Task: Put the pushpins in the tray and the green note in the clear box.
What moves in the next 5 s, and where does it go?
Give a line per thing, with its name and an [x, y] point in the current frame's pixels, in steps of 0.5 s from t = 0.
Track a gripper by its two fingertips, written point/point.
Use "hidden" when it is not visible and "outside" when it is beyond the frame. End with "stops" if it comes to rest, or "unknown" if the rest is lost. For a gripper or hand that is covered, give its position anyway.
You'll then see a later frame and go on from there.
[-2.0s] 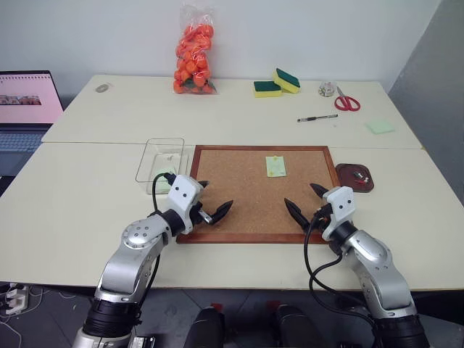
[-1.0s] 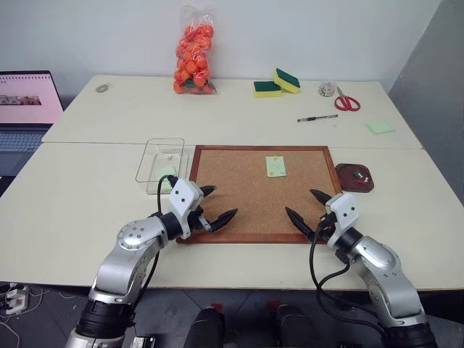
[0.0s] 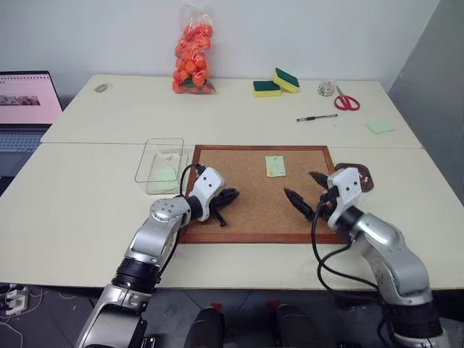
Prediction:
left gripper: [239, 192]/[236, 189] [240, 194]/[238, 191] [240, 196]/[238, 193] [240, 196]/[237, 194] [240, 197]/[237, 194] [240, 199]/[237, 196] [242, 200]/[239, 197] [244, 202]/[241, 199] stops
right gripper: [283, 188]/[309, 173] [278, 157]/[300, 150] [271, 155]/[285, 151] [270, 156]/[278, 153] [273, 155]/[276, 153] [273, 134]/[276, 132] [314, 153]/[316, 151] [355, 172]/[357, 170] [351, 169]/[360, 167] [331, 163]/[354, 158] [287, 173]/[307, 164]

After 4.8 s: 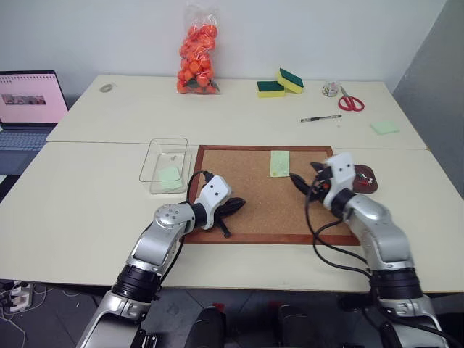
clear pushpin: [285, 173] [285, 173] [285, 173] hidden hidden hidden hidden [349, 180] hidden [349, 180] [349, 180]
right gripper: [289, 173]/[310, 163] [284, 173]/[301, 165] [281, 173]/[292, 168] [283, 172]/[286, 169] [290, 162]/[293, 160] [322, 155]/[325, 152] [332, 165]/[339, 161] [342, 175]/[353, 169] [322, 172]/[341, 162] [280, 171]/[302, 160] [266, 173]/[281, 165]

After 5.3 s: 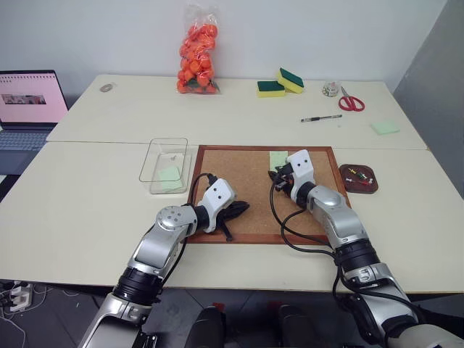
green paper note: [279, 164] [279, 161] [281, 151] [286, 151] [281, 157] [274, 161] [271, 165] [268, 165] [267, 161] [269, 161] [273, 164]
left gripper: [249, 205]/[246, 202] [249, 205]/[246, 202] [250, 205]/[247, 202] [254, 198]/[248, 194] [268, 172]/[252, 165] [277, 164]/[263, 164] [273, 162]/[270, 161] [270, 163]/[268, 162] [270, 163]/[268, 161] [271, 161]/[268, 158] [274, 161]/[271, 158]
right gripper: [268, 172]/[277, 167] [271, 168]/[274, 166] [273, 157]/[275, 155] [278, 160]/[281, 157] [276, 168]/[279, 165] [271, 174]/[273, 171] [269, 174]/[271, 171] [269, 171]/[272, 168] [273, 164]/[275, 162] [283, 153]/[286, 151] [313, 152]/[316, 150]

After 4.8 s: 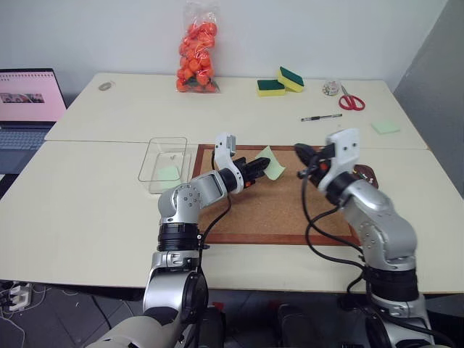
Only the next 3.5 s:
green paper note: [270, 163] [277, 164] [280, 165] [270, 159] [219, 133] [168, 124] [164, 154] [163, 169]
left gripper: [270, 160]/[268, 158] [278, 161]/[276, 159] [281, 162]/[279, 159] [271, 156]/[269, 154] [220, 129]/[218, 127] [170, 120]/[167, 119] [162, 143]/[159, 141] [167, 146]/[144, 147]
right gripper: [294, 146]/[297, 144] [341, 161]/[344, 159] [354, 168]/[360, 165] [336, 167]/[357, 162] [309, 167]/[329, 154] [281, 163]/[300, 143] [255, 168]/[270, 143] [256, 170]/[270, 144]

